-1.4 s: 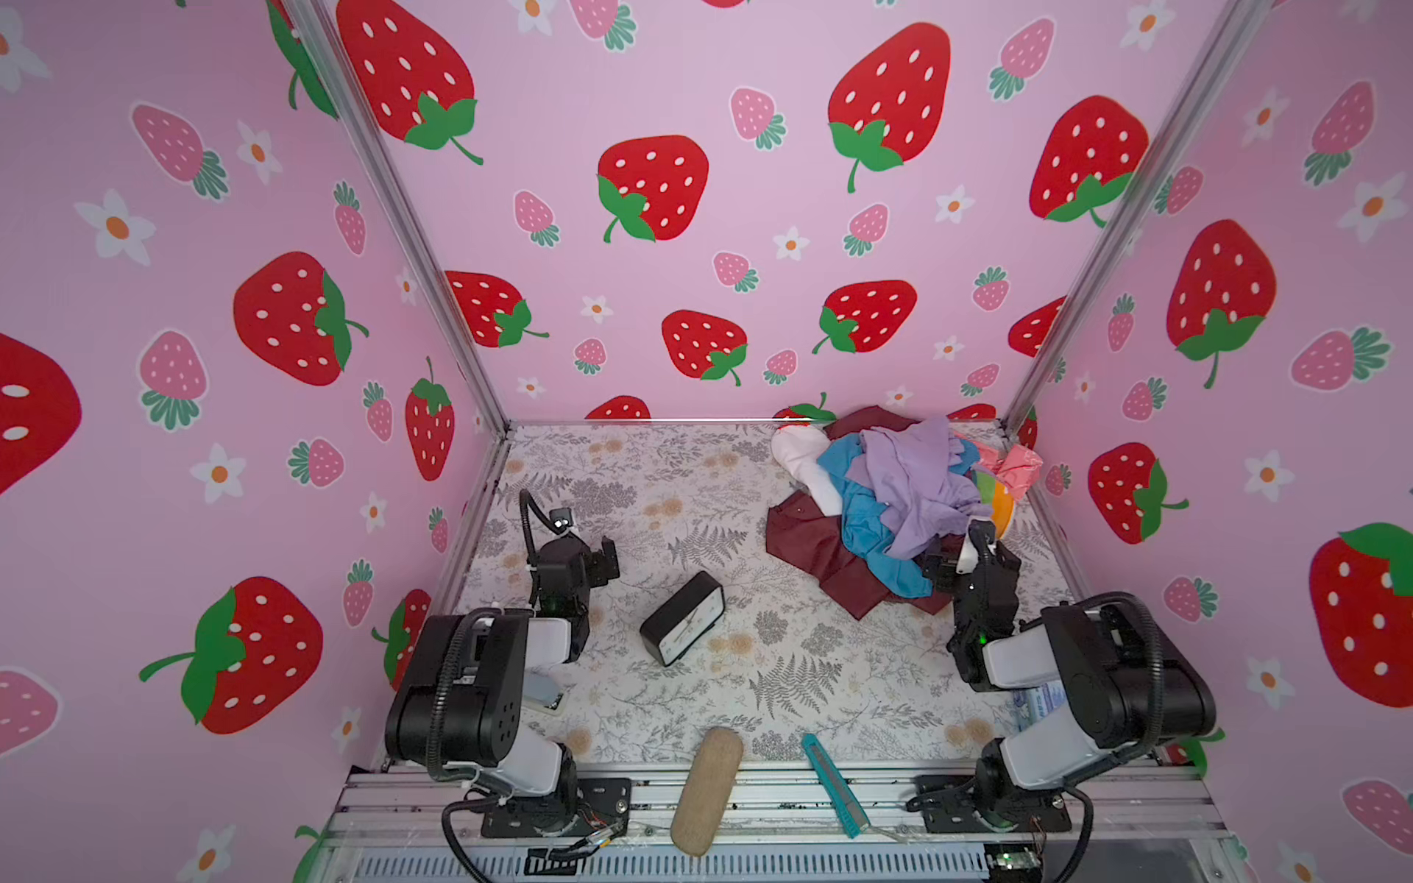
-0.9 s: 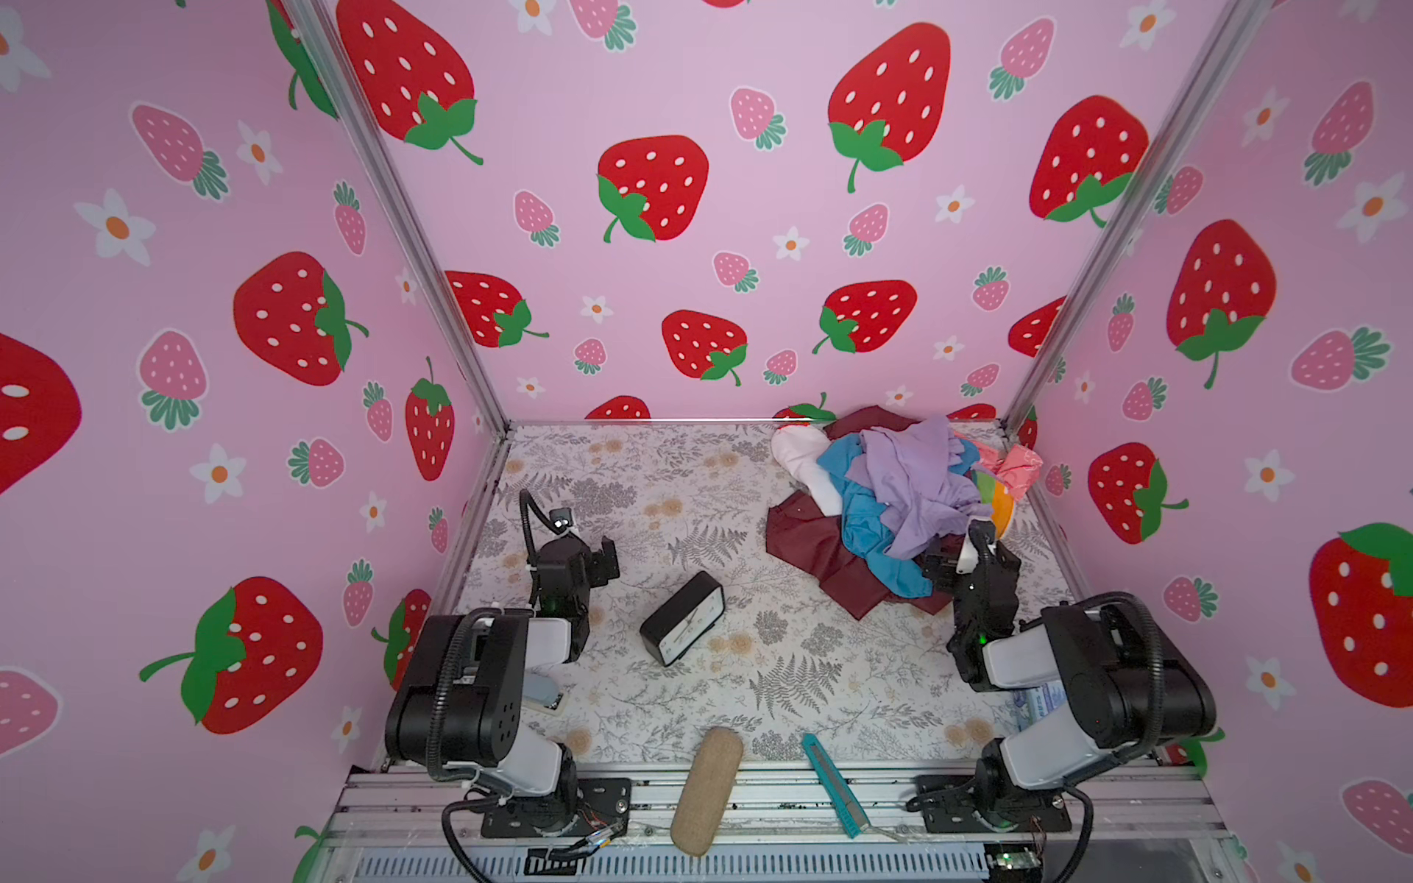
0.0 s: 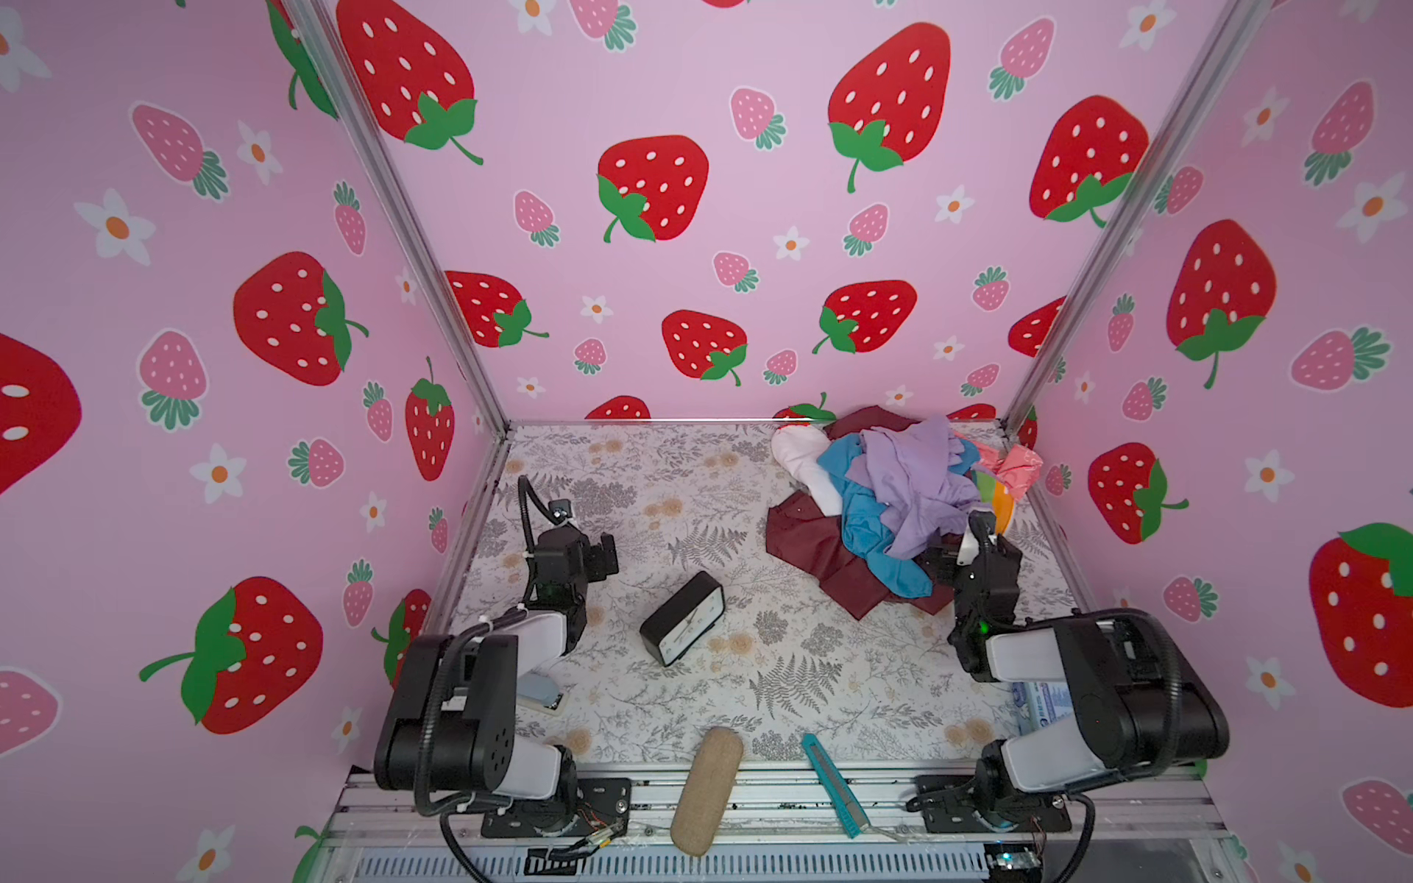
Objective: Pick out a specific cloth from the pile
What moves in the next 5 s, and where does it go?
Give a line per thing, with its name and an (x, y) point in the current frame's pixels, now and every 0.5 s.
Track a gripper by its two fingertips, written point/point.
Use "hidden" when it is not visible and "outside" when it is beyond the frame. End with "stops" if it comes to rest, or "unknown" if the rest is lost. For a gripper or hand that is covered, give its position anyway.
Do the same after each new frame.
left gripper: (603, 532)/(612, 534) (633, 532)/(639, 536) (663, 532)/(666, 537) (693, 532)/(693, 539) stops
right gripper: (927, 547)/(936, 543) (882, 517)/(894, 521) (836, 487)/(852, 499) (790, 457)/(810, 477) (777, 459)/(801, 486) (767, 470)/(794, 490) (766, 469)/(792, 490) (776, 475)/(791, 487) (781, 471)/(790, 478) (780, 452)/(789, 458) (785, 431)/(793, 435)

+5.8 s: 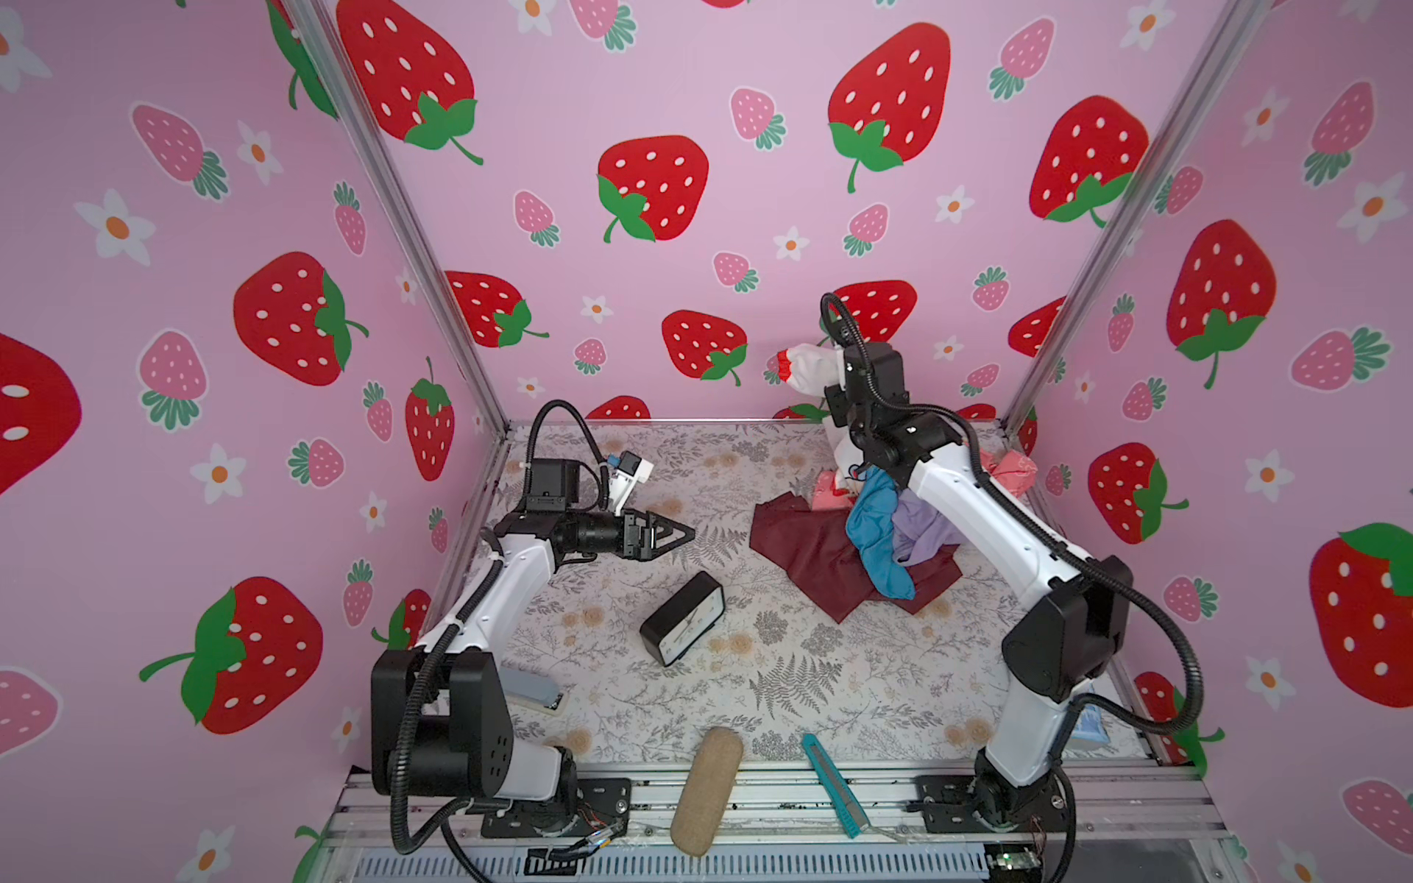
white and rainbow cartoon-print cloth: (861, 437) (859, 426) (862, 419) (863, 411) (847, 400) (838, 387) (828, 372) (808, 366) (763, 403) (727, 449) (723, 469)
lavender cloth: (934, 506) (945, 536) (964, 557) (985, 574) (999, 574) (1000, 574) (1002, 574) (1007, 573) stops
teal blue cloth: (890, 521) (899, 525) (912, 529) (923, 532) (911, 532) (909, 533) (906, 535) (897, 531) (886, 525) stops
right gripper: (826, 384)/(835, 384) (832, 366)/(841, 364) (844, 323)/(853, 321) (854, 277)/(863, 275) (852, 239)/(861, 237) (853, 205)/(862, 203) (847, 172)/(857, 169) (834, 163)/(845, 158) (777, 223)/(787, 217) (725, 300)/(733, 297) (732, 358)/(738, 355)

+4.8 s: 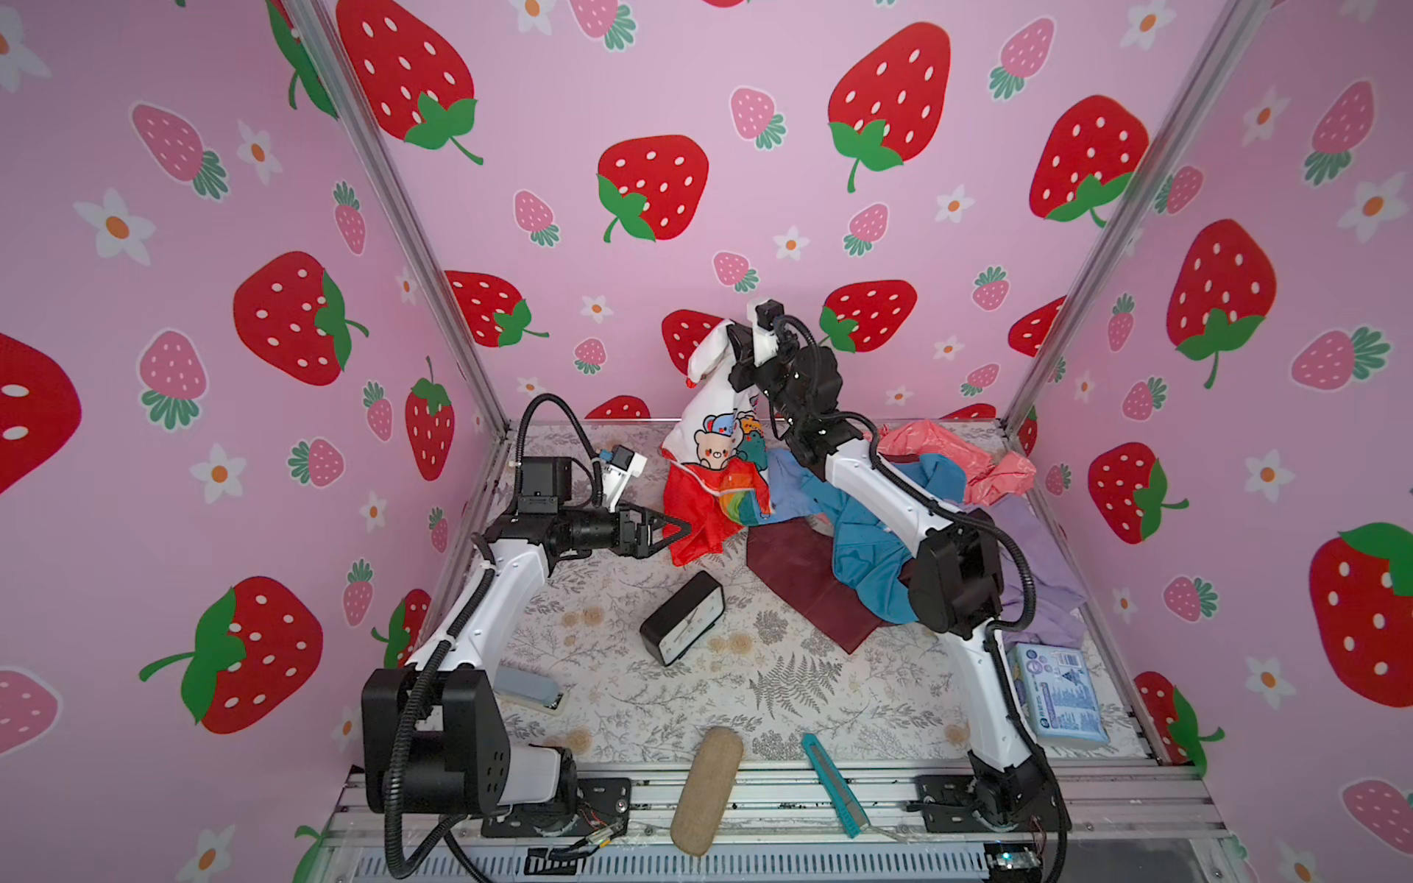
white and rainbow cartoon-print cloth: (724, 459) (722, 483) (720, 492) (711, 499) (667, 517) (649, 521) (646, 523) (649, 521) (648, 521) (638, 524) (615, 528)
right gripper: (726, 327)/(733, 325) (740, 404)/(746, 402) (746, 453)/(751, 459) (737, 466)/(742, 472) (680, 486)/(682, 492) (656, 489)/(658, 496) (665, 478)/(667, 486) (708, 436)/(712, 443) (731, 469)/(734, 479) (721, 482)/(726, 488) (688, 488)/(692, 494)

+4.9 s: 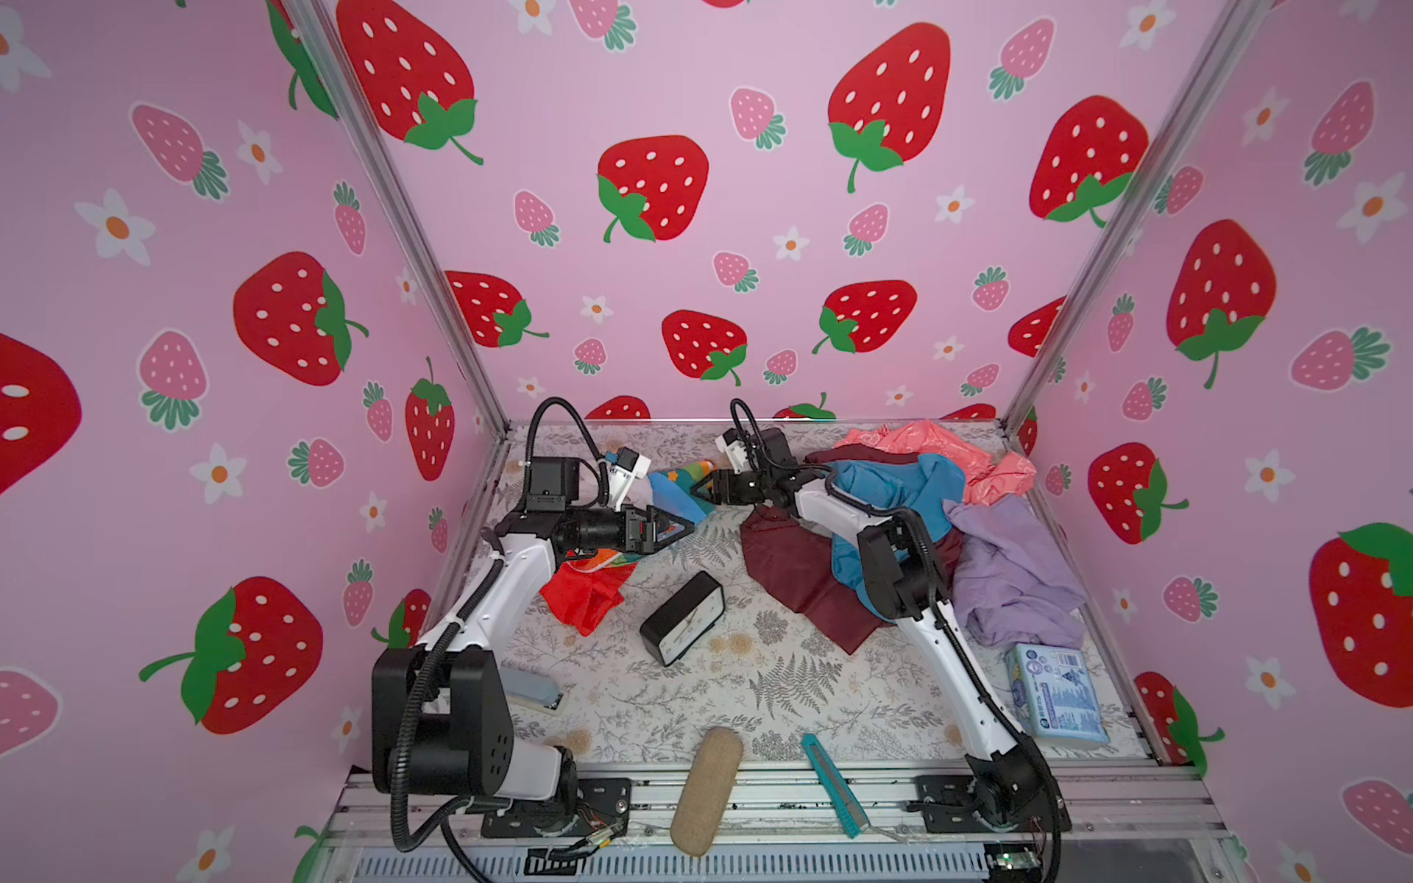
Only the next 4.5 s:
left gripper: (693, 523)/(693, 530) (684, 519)/(685, 525) (668, 510)/(670, 517) (584, 535)/(593, 537) (585, 555)/(593, 557) (596, 551)/(605, 554) (605, 548)/(613, 551) (611, 542)/(620, 545) stops
right gripper: (689, 488)/(693, 494) (711, 475)/(715, 481) (756, 450)/(761, 456) (918, 497)/(924, 496) (929, 559)/(938, 554) stops

